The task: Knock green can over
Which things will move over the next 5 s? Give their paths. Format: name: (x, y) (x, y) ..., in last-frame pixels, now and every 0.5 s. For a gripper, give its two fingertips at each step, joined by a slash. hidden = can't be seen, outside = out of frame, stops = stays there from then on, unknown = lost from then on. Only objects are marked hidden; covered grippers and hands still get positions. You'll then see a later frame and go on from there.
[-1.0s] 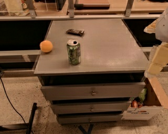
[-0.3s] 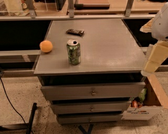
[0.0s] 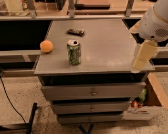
green can: (74, 52) (74, 52) (74, 52) (74, 52) (74, 52) (74, 52) (74, 52) (74, 52) (73, 50) (75, 47) (78, 41)
robot gripper: (134, 71)/(130, 31) (116, 67)/(112, 32) (97, 64)/(94, 30) (96, 64)/(94, 31) (91, 63)/(92, 32) (84, 62)/(87, 34) (79, 63)/(82, 37) (74, 63)/(77, 41) (69, 59)/(73, 46) (71, 56)/(75, 44) (75, 50)/(78, 38)

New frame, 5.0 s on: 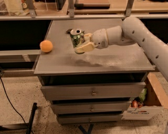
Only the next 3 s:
green can: (78, 41) (79, 43) (82, 47) (89, 49) (93, 51) (94, 54) (94, 57)
robot gripper: (75, 50)/(78, 38) (79, 51)/(80, 38) (85, 55)/(83, 42) (92, 58)/(90, 44) (96, 59)/(96, 45) (97, 61)/(96, 46) (97, 64)/(96, 47)

